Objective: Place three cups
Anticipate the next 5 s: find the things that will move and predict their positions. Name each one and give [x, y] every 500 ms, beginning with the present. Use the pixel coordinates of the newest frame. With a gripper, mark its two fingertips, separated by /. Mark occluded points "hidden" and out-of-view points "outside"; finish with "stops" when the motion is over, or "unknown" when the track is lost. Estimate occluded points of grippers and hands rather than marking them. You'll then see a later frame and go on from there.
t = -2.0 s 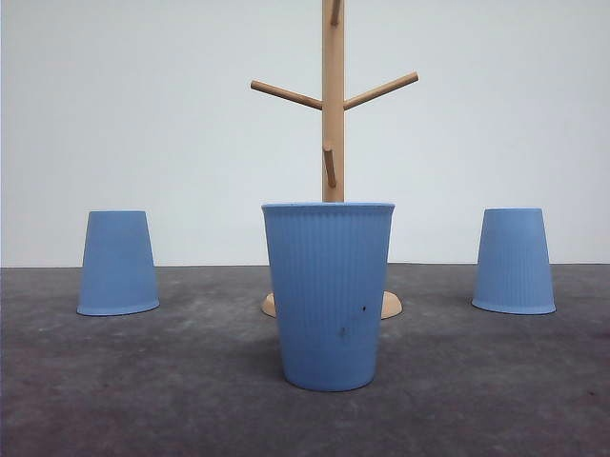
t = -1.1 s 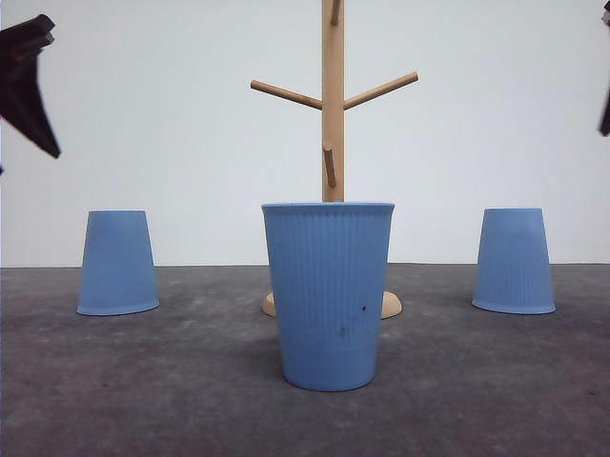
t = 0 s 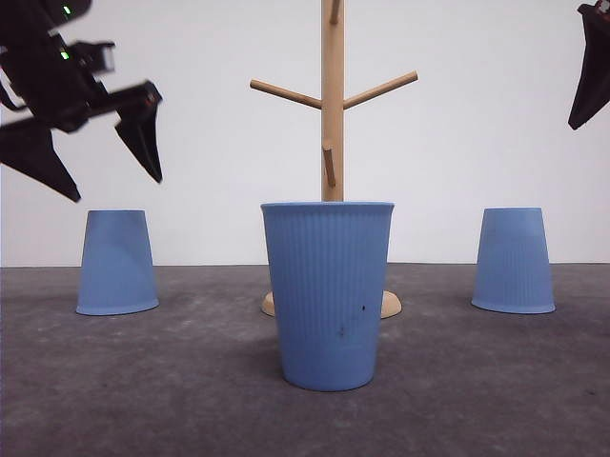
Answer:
blue ribbed cup: [117, 264] [117, 264] [117, 253] [116, 243] [157, 118] [193, 11] [244, 63] [263, 100] [263, 113] stops
robot's left gripper: [89, 200]/[148, 186] [93, 243]/[150, 235] [107, 241]/[141, 236] [109, 222]/[143, 217] [143, 107]/[170, 93] outside [232, 61]/[247, 31] [251, 89]/[273, 46] [209, 111]/[241, 69] [116, 26]/[162, 6] outside
robot's right gripper: [578, 126]/outside [578, 126]/outside [578, 125]/outside [577, 125]/outside [577, 124]/outside [577, 124]/outside [577, 124]/outside [577, 124]/outside [568, 120]/outside [547, 121]/outside [494, 168]/[552, 185]

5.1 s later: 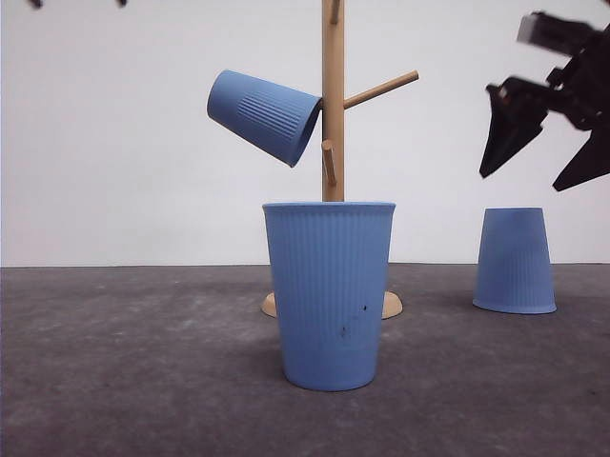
blue ribbed cup: [514, 262] [514, 262] [500, 229] [487, 179] [477, 55] [437, 49] [416, 94] [407, 109] stops
robot's left gripper: [47, 11]/[106, 10] outside outside outside outside outside outside outside [148, 121]/[204, 80] [243, 246]/[300, 224] [294, 261]/[294, 261]
robot's right gripper: [488, 177]/[544, 191] [479, 226]/[521, 235] [482, 227]/[506, 232] [484, 127]/[501, 143] outside/[503, 19] [441, 16]/[450, 43] [410, 24]/[430, 68] [451, 2]/[475, 47] outside outside [582, 6]/outside

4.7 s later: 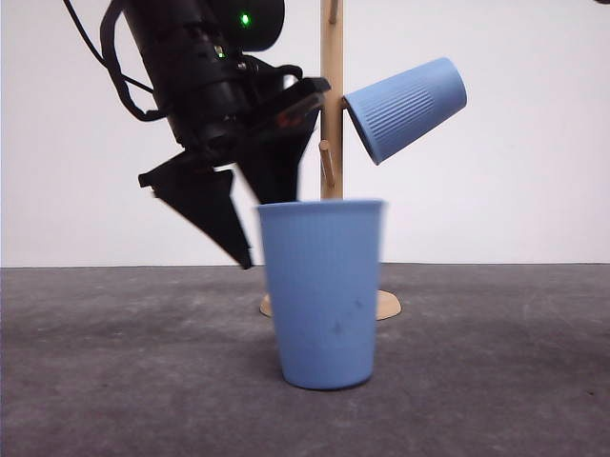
blue ribbed cup: [322, 291] hidden hidden hidden hidden hidden hidden hidden [461, 98] [413, 120] [366, 143]
robot's left gripper: [279, 266]/[280, 265] [321, 241]/[321, 241] [358, 56]/[358, 55] outside outside outside outside outside [203, 117]/[212, 79] [45, 175]/[72, 160] outside
robot's right gripper: [598, 10]/outside [581, 5]/outside outside outside outside outside outside outside [474, 3]/[492, 55] [416, 111]/[447, 138] [360, 120]/[391, 146]

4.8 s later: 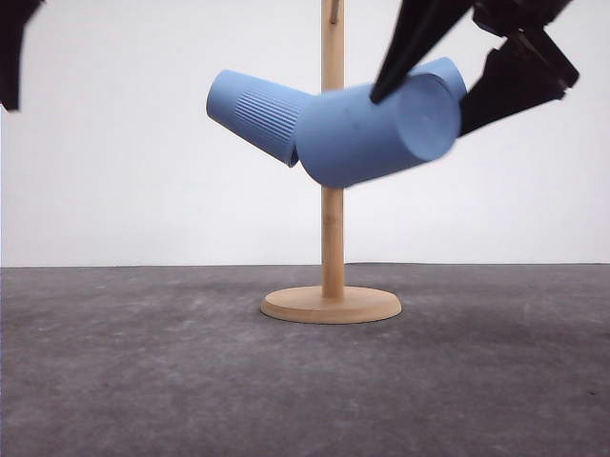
blue ribbed cup: [376, 131] [354, 155] [333, 177] [320, 180] [325, 186] stops
robot's left gripper: outside/[10, 123] outside outside outside outside outside outside outside outside outside outside
robot's right gripper: [380, 113]/[412, 138] [341, 142]/[372, 166] [326, 162]/[356, 182] [306, 139]/[356, 177] [322, 96]/[368, 138] [519, 26]/[581, 46] outside outside outside stops

